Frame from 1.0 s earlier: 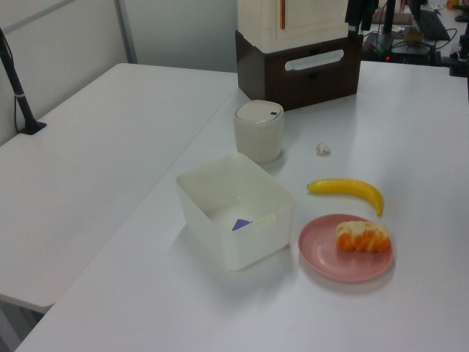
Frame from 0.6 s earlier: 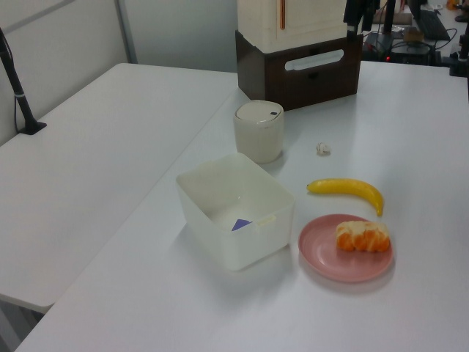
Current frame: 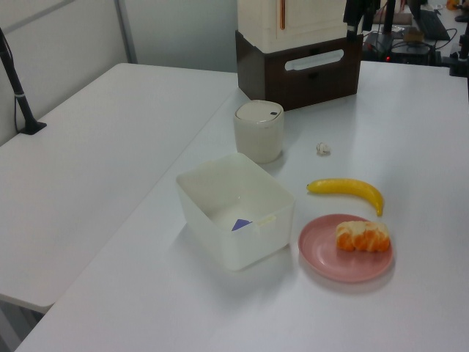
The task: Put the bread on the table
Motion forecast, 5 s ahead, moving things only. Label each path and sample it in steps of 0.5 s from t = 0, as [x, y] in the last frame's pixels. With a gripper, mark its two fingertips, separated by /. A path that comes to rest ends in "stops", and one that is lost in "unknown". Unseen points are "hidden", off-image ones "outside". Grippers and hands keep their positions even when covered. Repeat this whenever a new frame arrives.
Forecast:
orange and cream bread roll: [363, 236] [363, 236] [363, 236] [363, 236] [363, 236] [363, 236] [363, 236] [363, 236] [363, 236] [363, 233] [358, 227]
gripper: [366, 30]/[351, 41] [370, 32]/[354, 42] [370, 31]/[355, 41] [373, 25]/[359, 38] [374, 23]/[360, 37] [356, 50]/[345, 66] [344, 133]/[339, 160] [352, 189]/[352, 222] [369, 209]/[374, 242] [373, 224]/[374, 234] [369, 223]/[369, 226]

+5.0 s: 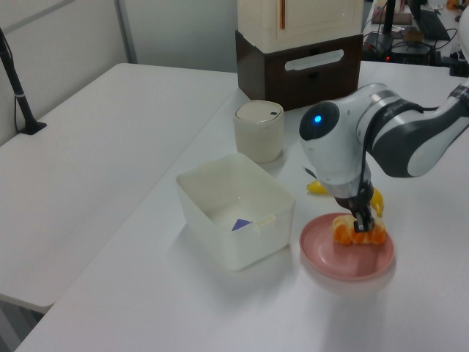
orange and cream bread roll: [359, 230] [339, 170] [338, 141] [339, 155] [341, 158] stops
gripper: [370, 224]/[370, 227] [345, 165]/[345, 167] [348, 136]/[347, 138] [352, 130]/[346, 141] [352, 110]/[337, 134] [347, 57]/[322, 68] [358, 2]/[331, 5] [358, 6]/[332, 10] [360, 4]/[334, 9] [366, 17]/[347, 23] [367, 31]/[348, 38]

